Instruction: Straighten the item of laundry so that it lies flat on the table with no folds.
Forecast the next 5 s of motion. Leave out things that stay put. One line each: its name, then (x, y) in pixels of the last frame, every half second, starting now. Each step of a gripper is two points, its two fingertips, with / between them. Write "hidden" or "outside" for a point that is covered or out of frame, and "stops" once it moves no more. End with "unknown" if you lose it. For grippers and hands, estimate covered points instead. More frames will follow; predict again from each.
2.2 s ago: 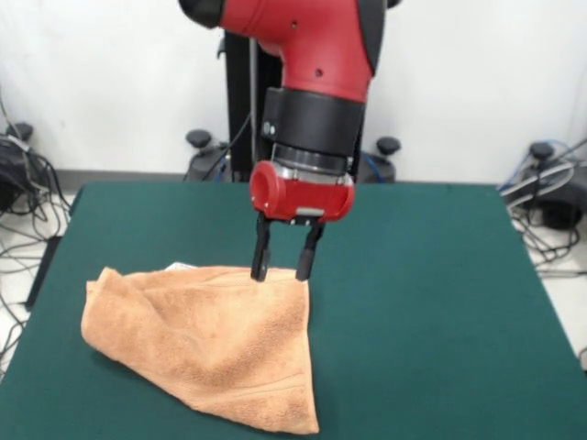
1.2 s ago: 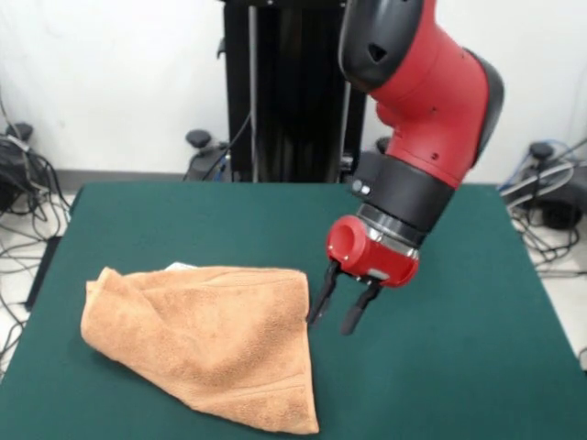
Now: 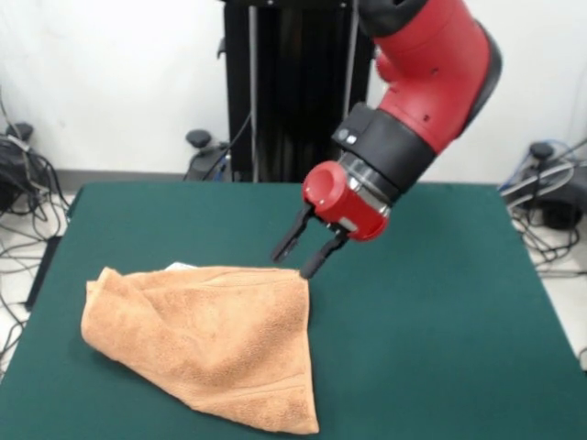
gripper: (302, 279)/(282, 268) (328, 264)/(311, 252) (316, 273)/(300, 260) (294, 278)/(278, 265) (291, 280)/(275, 266) (312, 274)/(296, 260) (318, 286)/(302, 272) (318, 307)/(303, 293) (315, 314)/(300, 301) (318, 313)/(303, 299) (323, 305)/(308, 290)

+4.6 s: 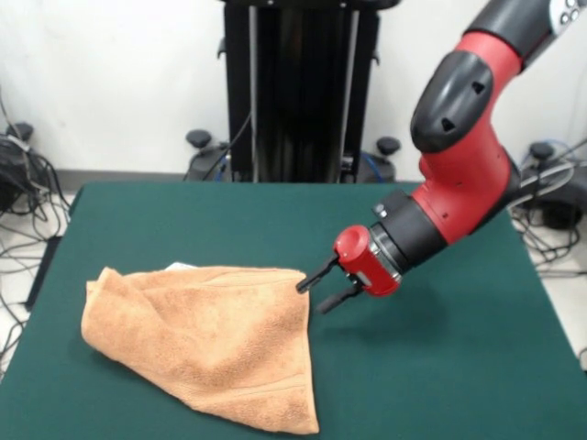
gripper: (319, 312)/(304, 298) (322, 303)/(307, 288) (315, 291)/(300, 275) (304, 273)/(290, 258) (307, 272)/(295, 259) (293, 282)/(283, 268) (286, 284)/(275, 268) (284, 287)/(272, 271) (298, 293)/(286, 277) (306, 297)/(293, 282) (305, 298)/(293, 282)

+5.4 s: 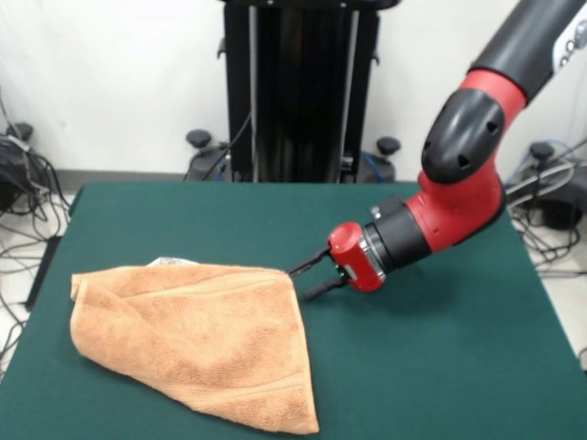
orange towel: (205, 338) (205, 338) (205, 338) (199, 337) (188, 334) (185, 333) (185, 332) (185, 330) (180, 327) (175, 323) (175, 323)
gripper: (305, 297)/(293, 281) (301, 292)/(290, 276) (298, 289)/(287, 274) (276, 280)/(267, 265) (255, 267)/(246, 252) (253, 268)/(245, 252) (253, 263)/(245, 246) (244, 257)/(236, 239) (216, 251)/(209, 233) (196, 240)/(194, 236) (196, 239)/(196, 239)

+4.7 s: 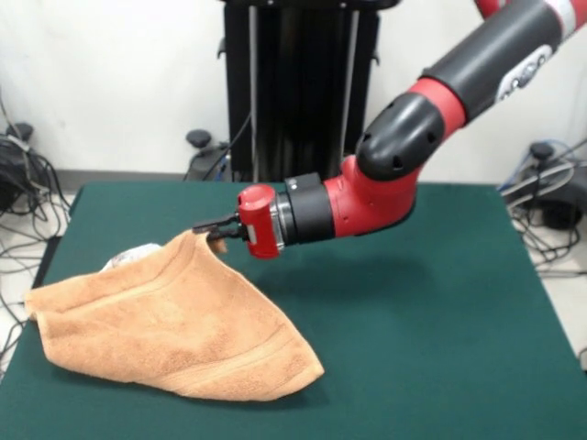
orange towel: (172, 322) (177, 324) (195, 323) (223, 314) (241, 303) (241, 302) (239, 302) (236, 303) (238, 303) (250, 300) (255, 298)
gripper: (195, 238)/(195, 238) (197, 239)/(197, 239) (232, 248)/(232, 248) (296, 245)/(296, 245) (326, 238)/(326, 238) (326, 241)/(326, 241) (307, 253)/(307, 253) (292, 263)/(292, 263) (300, 261)/(300, 261) (334, 258)/(334, 258) (352, 258)/(352, 258)

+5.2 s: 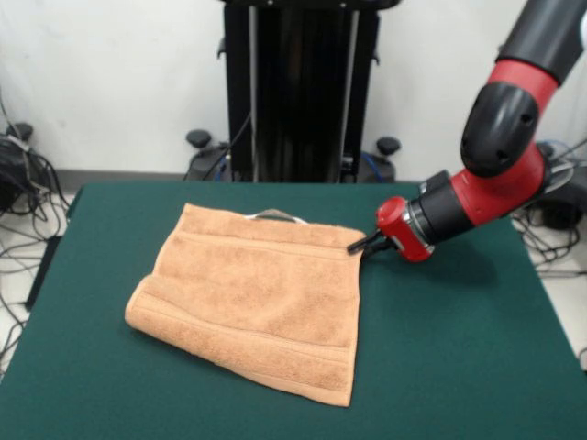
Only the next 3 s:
orange towel: (257, 297) (261, 294) (271, 286) (279, 280) (280, 279) (288, 272) (293, 269)
gripper: (352, 258)/(352, 258) (353, 256)/(353, 256) (364, 247)/(364, 247) (372, 244)/(372, 244) (372, 243)/(372, 243) (377, 229)/(377, 229) (379, 228)/(379, 228)

